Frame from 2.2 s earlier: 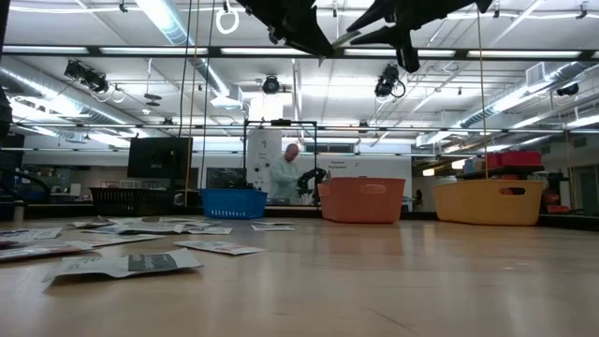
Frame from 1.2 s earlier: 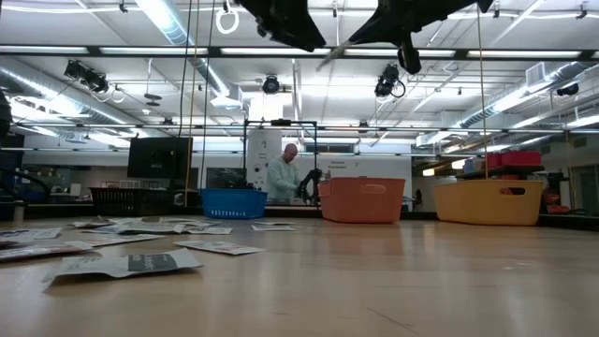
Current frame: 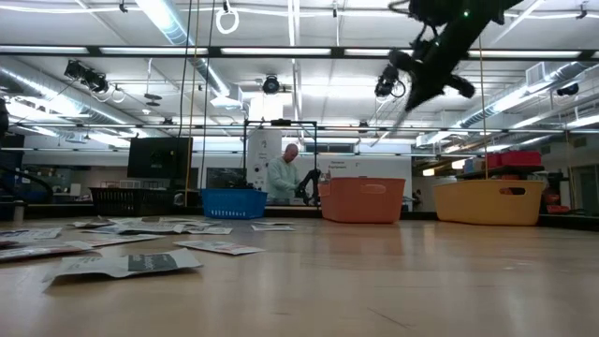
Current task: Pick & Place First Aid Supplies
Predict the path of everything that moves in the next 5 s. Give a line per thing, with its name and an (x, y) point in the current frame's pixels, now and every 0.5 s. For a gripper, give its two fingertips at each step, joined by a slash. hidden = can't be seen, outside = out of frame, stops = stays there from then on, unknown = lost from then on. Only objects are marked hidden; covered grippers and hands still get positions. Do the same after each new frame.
thin white first aid packet: (400, 120) (452, 140) (482, 166) (480, 172) (478, 175) hidden hidden hidden hidden hidden hidden
robot's left gripper: outside outside outside outside outside outside outside outside (248, 14)/outside (237, 9)/outside (236, 46)/(229, 13)
robot's right gripper: (401, 108)/(401, 108) (453, 128)/(453, 128) (480, 150)/(480, 150) (480, 166)/(480, 166) (475, 165)/(479, 164) (461, 168)/(486, 164) (423, 152)/(446, 154) (376, 90)/(387, 106) (381, 68)/(386, 89) stops

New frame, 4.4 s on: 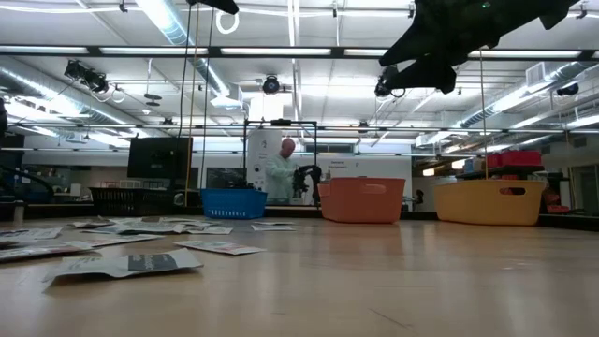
robot's left gripper: (236, 13)/outside (239, 39)/(232, 6) (201, 69)/(195, 44) (176, 101)/(170, 82) (174, 122)/(167, 104) (152, 160)/(137, 140) (152, 146)/(123, 123) (166, 175)/(142, 166) (157, 195)/(134, 184) (182, 182)/(165, 176) (182, 184)/(167, 178)
robot's right gripper: (380, 64)/(385, 85) (381, 65)/(386, 86) (380, 67)/(383, 88) (379, 67)/(383, 89) (379, 66)/(383, 89) (378, 71)/(384, 94) (359, 78)/(364, 101) (352, 78)/(357, 101) (353, 80)/(357, 101) stops

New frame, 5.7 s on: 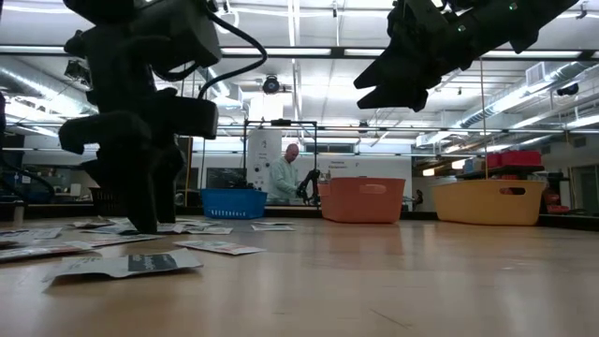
white first aid packet: (150, 227) (152, 227) (151, 224) (150, 207) (182, 166) (239, 123) (282, 93) (297, 86) (313, 91) (327, 116) (345, 119)
robot's left gripper: (171, 229)/(152, 235) (169, 230)/(153, 235) (165, 231)/(153, 233) (166, 215)/(156, 214) (208, 159)/(200, 158) (266, 110)/(264, 109) (290, 94)/(291, 93) (303, 81)/(306, 82) (314, 86)/(318, 87) (331, 114)/(336, 116) (346, 116)/(352, 116)
robot's right gripper: (356, 85)/(358, 105) (356, 86)/(359, 105) (356, 86)/(359, 105) (355, 85)/(358, 104) (349, 67)/(353, 93) (362, 1)/(361, 36) outside outside/(400, 2) outside/(400, 4) stops

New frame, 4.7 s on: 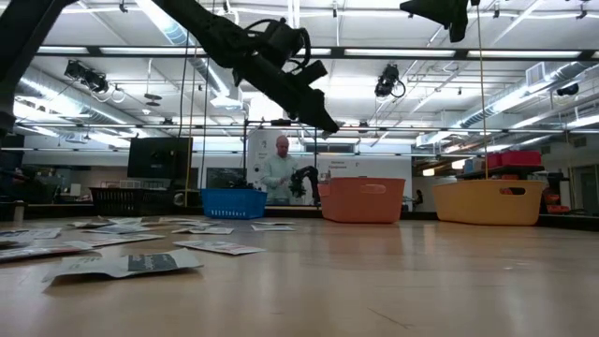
white first aid packet: (332, 129) (349, 126) (351, 146) (347, 165) (359, 175) (359, 177) hidden hidden hidden hidden hidden
robot's left gripper: (333, 127)/(338, 128) (351, 118)/(357, 118) (352, 151)/(359, 150) (347, 165)/(354, 163) (359, 176)/(365, 174) (357, 176)/(365, 175) (350, 173)/(363, 170) (327, 132)/(336, 121) (294, 93)/(295, 73) (245, 101)/(242, 79) (175, 103)/(151, 73)
robot's right gripper: outside/(400, 6) outside/(400, 7) outside/(400, 9) outside/(400, 11) outside/(400, 10) outside/(400, 9) outside/(400, 9) outside/(400, 14) outside/(395, 22) (387, 0)/(388, 34) (371, 26)/(375, 58)

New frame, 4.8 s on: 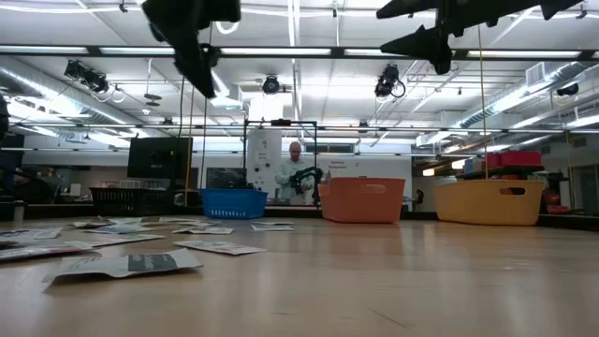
robot's left gripper: (212, 97)/(200, 70) (129, 118)/(96, 90) (57, 136)/outside outside outside outside outside (14, 140)/outside (42, 157)/outside outside outside
robot's right gripper: (378, 14)/(381, 46) (366, 26)/(370, 58) (365, 30)/(370, 60) (366, 27)/(370, 59) (375, 16)/(370, 51) (377, 15)/(370, 49) (376, 12)/(371, 50) (376, 11)/(372, 50) (376, 13)/(372, 52) (375, 19)/(373, 57) (376, 21)/(373, 58)

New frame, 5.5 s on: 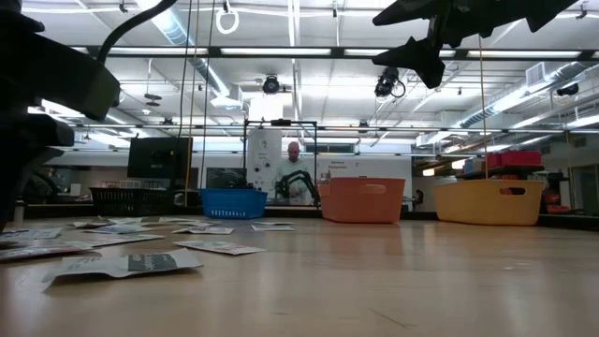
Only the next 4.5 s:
white first aid packet: (3, 243) (4, 241) (4, 239) (4, 237) (15, 219) (77, 137) (144, 91) (203, 96) (246, 85) (274, 66)
robot's left gripper: outside outside outside outside outside (25, 151)/outside (152, 102)/(145, 91) (207, 107)/(205, 99) (250, 91)/(253, 86) (271, 70)/(275, 66)
robot's right gripper: (375, 24)/(373, 60) (375, 24)/(373, 60) (375, 24)/(373, 60) (375, 22)/(373, 58) (375, 22)/(373, 58) (374, 18)/(371, 55) (386, 1)/(380, 27) outside outside outside

